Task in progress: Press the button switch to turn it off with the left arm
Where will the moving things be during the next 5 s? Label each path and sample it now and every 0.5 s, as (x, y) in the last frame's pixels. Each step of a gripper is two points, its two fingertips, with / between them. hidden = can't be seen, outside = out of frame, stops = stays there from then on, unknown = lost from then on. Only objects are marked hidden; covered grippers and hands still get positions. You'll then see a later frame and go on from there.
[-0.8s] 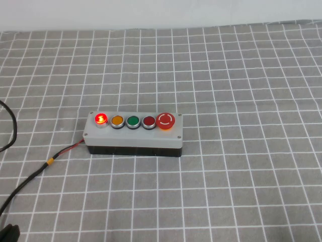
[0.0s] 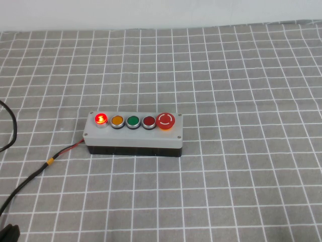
robot's left gripper: (14, 234)/(14, 234) (15, 235)/(15, 235) outside (32, 199)/(32, 199) (64, 122)/(64, 122) (98, 111)/(98, 111) (99, 119)/(99, 119) (100, 120)/(100, 120) (82, 78)/(82, 78) (30, 122)/(30, 122) (27, 180)/(27, 180)

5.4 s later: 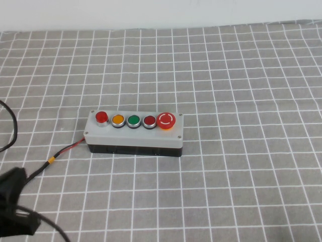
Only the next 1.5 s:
robot's left gripper: (19, 176)/(19, 176) outside (7, 234)/(7, 234) (6, 234)/(6, 234)

